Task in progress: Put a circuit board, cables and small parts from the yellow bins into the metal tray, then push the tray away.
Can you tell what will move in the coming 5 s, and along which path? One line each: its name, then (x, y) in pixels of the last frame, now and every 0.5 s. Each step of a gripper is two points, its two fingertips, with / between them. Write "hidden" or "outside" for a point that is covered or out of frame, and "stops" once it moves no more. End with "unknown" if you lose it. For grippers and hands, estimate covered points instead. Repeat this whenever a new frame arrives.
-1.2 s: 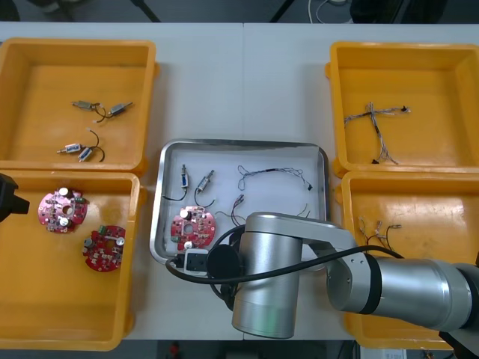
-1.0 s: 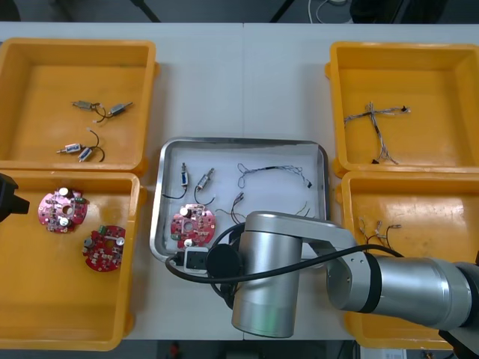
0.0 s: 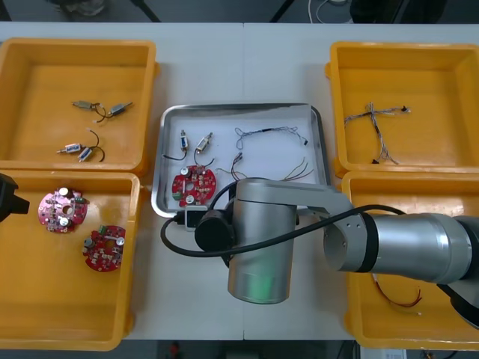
metal tray: (241, 159) (246, 133) (246, 118) (242, 103) (241, 92) (241, 85) stops
robot's right gripper: (243, 216)/(243, 210) (250, 188)/(250, 182) (249, 169)/(249, 164) (246, 152)/(246, 146) (240, 139)/(240, 134) (240, 132)/(240, 127) (242, 140)/(244, 118) (229, 149)/(236, 125) (255, 171)/(267, 147) (317, 151)/(339, 134) (376, 161)/(404, 155)

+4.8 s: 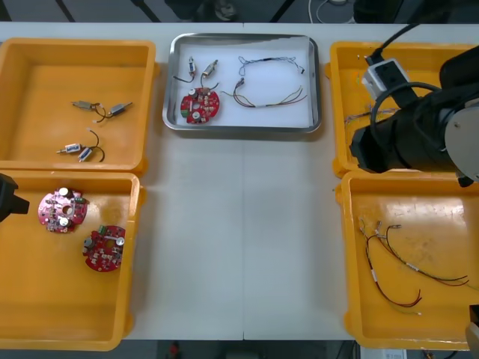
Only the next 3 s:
robot's right gripper: (352, 151)/(378, 141) (405, 179)/(434, 177) (434, 211)/(463, 212) (447, 216)/(478, 221) stops

